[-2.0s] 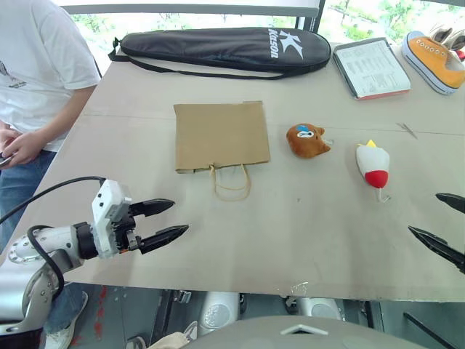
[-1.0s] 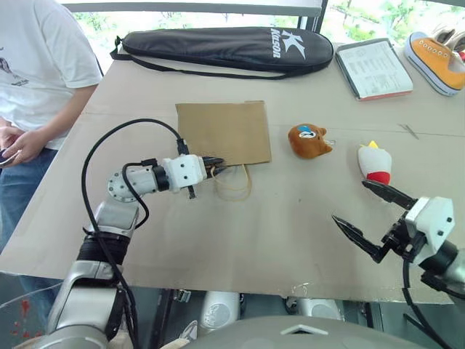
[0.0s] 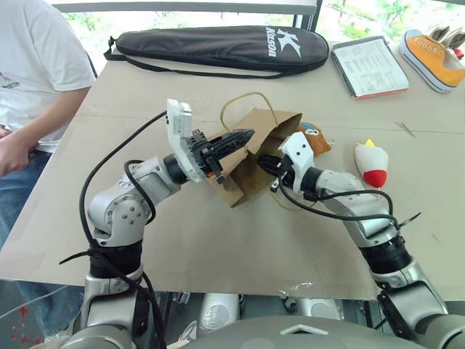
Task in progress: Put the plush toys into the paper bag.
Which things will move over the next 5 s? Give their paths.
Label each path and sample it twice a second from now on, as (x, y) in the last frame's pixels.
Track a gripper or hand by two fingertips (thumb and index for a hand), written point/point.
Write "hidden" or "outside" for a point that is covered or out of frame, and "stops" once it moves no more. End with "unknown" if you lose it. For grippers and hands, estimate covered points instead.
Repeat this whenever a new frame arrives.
brown paper bag: (251, 156) (238, 160) (227, 156) (227, 160) (235, 153) (236, 153) (238, 151) (239, 144) (234, 142) (305, 143) (291, 132)
brown bear plush toy: (307, 140) (307, 140) (307, 140) (307, 140) (307, 140) (306, 139) (303, 137) (268, 134) (254, 148) (303, 151) (283, 140)
left gripper: (253, 130)/(254, 132) (249, 127)/(251, 129) (244, 111)/(246, 114) (221, 122)/(222, 124) (222, 116)/(223, 119) (225, 114)/(226, 117) (229, 110)/(231, 113) (239, 103)/(240, 105) (236, 111)/(237, 114) (250, 118)/(251, 120) (254, 76)/(255, 80)
right gripper: (259, 156)/(257, 161) (238, 167)/(237, 172) (222, 160)/(223, 176) (254, 158)/(251, 164) (304, 103)/(275, 130) (305, 120)/(291, 135) (304, 130)/(300, 136) (274, 127)/(269, 133) (261, 141)/(250, 161) (373, 127)/(353, 140) (339, 89)/(320, 106)
human hand on the left: (4, 137)/(1, 146) (5, 143)/(2, 153) (4, 146)/(1, 156) (6, 142)/(2, 153) stops
human hand on the right: (0, 161)/(1, 175) (1, 152)/(5, 170) (1, 153)/(7, 173) (0, 151)/(9, 168) (0, 149)/(7, 168) (0, 150)/(6, 168) (1, 152)/(5, 169) (4, 156)/(1, 172) (4, 154)/(3, 169) (0, 156)/(1, 172) (4, 153)/(2, 169)

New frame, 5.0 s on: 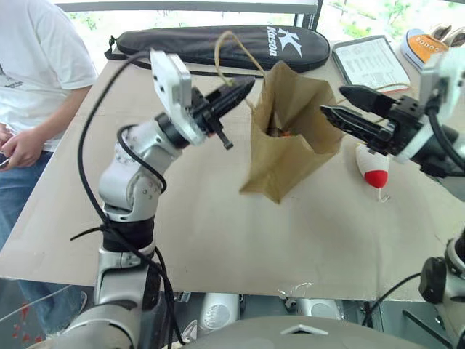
brown paper bag: (291, 132) (251, 127) (246, 135) (247, 136) (246, 136) (234, 139) (231, 138) (229, 137) (227, 129) (254, 116) (264, 118)
brown bear plush toy: (283, 140) (243, 137) (238, 143) (240, 144) (240, 145) hidden (226, 148) (224, 147) (220, 140) hidden hidden
white and red plush toy: (373, 164) (373, 164) (372, 161) (371, 156) (291, 133) (252, 140) (243, 144) (242, 143) (238, 134) (261, 121) (271, 124)
left gripper: (254, 76)/(255, 80) (248, 76)/(248, 79) (244, 87)/(245, 91) (244, 98)/(245, 101) (244, 93)/(244, 96) (242, 103)/(243, 105) (235, 107)/(235, 110) (232, 100)/(233, 103) (222, 95)/(222, 97) (214, 112)/(214, 115) (216, 99)/(221, 109)
right gripper: (339, 89)/(320, 106) (284, 73)/(267, 103) (327, 102)/(314, 122) (369, 143)/(358, 152) (299, 129)/(290, 138) (250, 132)/(242, 141) (278, 123)/(259, 142) (295, 160)/(276, 167) (287, 132)/(283, 135) (310, 109)/(305, 112) (319, 102)/(309, 114)
human hand on the right: (4, 153)/(2, 169) (7, 154)/(2, 170) (1, 152)/(3, 164) (0, 147)/(7, 156) (0, 145)/(2, 154) (0, 146)/(1, 154) (0, 146)/(5, 155) (0, 148)/(2, 156) (0, 151)/(9, 159) stops

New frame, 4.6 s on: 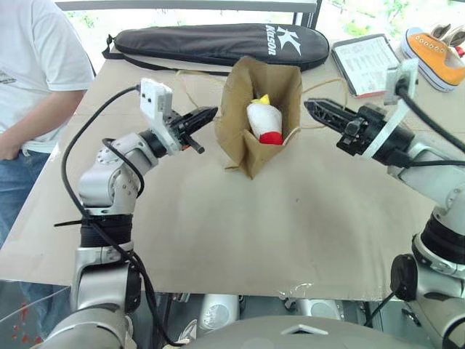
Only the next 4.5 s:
brown paper bag: (258, 114) (265, 119) (272, 124) (274, 125) (270, 122) (269, 119) (274, 116) (280, 134) (286, 160) (289, 150)
white and red plush toy: (265, 121) (273, 125) (280, 128) (279, 128) (268, 124) (263, 120) (269, 118) (276, 134) (280, 161) hidden
left gripper: (217, 107)/(217, 110) (215, 98)/(222, 109) (214, 88)/(226, 109) (219, 108)/(233, 130) (233, 130)/(253, 151) (240, 136)/(261, 156) (246, 127)/(260, 137) (245, 138)/(251, 143) (246, 151)/(251, 157) (251, 137)/(256, 142)
right gripper: (308, 99)/(304, 103) (322, 103)/(310, 117) (336, 106)/(317, 131) (324, 123)/(311, 144) (282, 139)/(276, 148) (264, 144)/(262, 148) (285, 141)/(283, 145) (336, 158)/(333, 163) (376, 178)/(366, 191) (389, 166)/(361, 198)
human hand on the right: (0, 154)/(8, 161) (0, 152)/(7, 159) (0, 149)/(6, 157) (0, 145)/(2, 152) outside outside outside outside outside outside

